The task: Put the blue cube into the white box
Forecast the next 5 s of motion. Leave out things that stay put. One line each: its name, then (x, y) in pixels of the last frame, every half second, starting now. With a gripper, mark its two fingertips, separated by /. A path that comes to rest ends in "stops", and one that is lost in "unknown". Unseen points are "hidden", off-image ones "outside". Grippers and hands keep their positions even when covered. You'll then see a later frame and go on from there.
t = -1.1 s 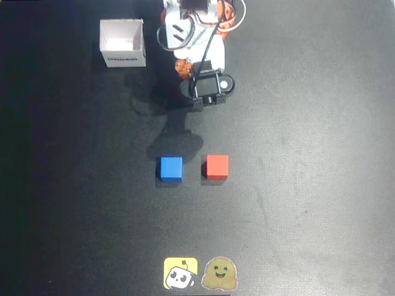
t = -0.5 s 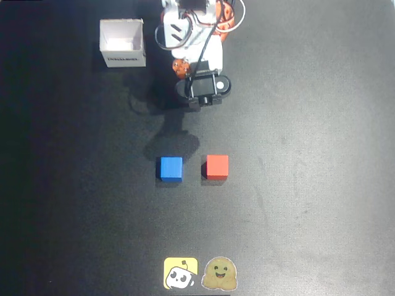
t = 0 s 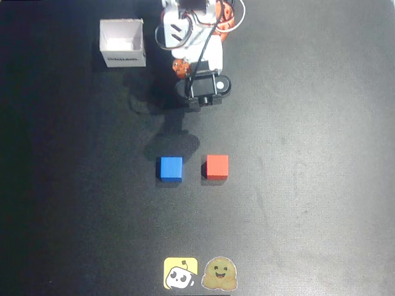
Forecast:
blue cube: (172, 169) (172, 169) (172, 169) (172, 169) (172, 169) (172, 169) (172, 169) (170, 171) (171, 175) stops
gripper: (195, 105)/(195, 105) (195, 105)/(195, 105) (195, 104)/(195, 104) (186, 120)/(186, 120) (167, 156)/(167, 156) (172, 167)/(172, 156) (178, 177)/(179, 159) (177, 185)/(179, 168) (173, 191)/(179, 172) (175, 190)/(181, 172) (174, 191)/(178, 179)

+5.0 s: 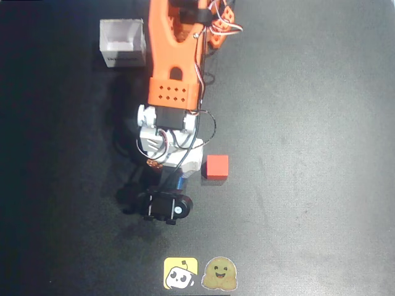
blue cube: (173, 177) (160, 155) (145, 122) (123, 72) (108, 33) (115, 39) (121, 44) stops
gripper: (174, 191)/(178, 179) (167, 176)/(172, 164) (123, 108)/(133, 99) (98, 42)/(111, 38) (110, 32)/(123, 28) (118, 28)/(131, 25) (119, 25)/(141, 19) (92, 65)/(92, 65) (189, 132)/(189, 131) (194, 120)/(194, 120) (194, 106)/(194, 106)

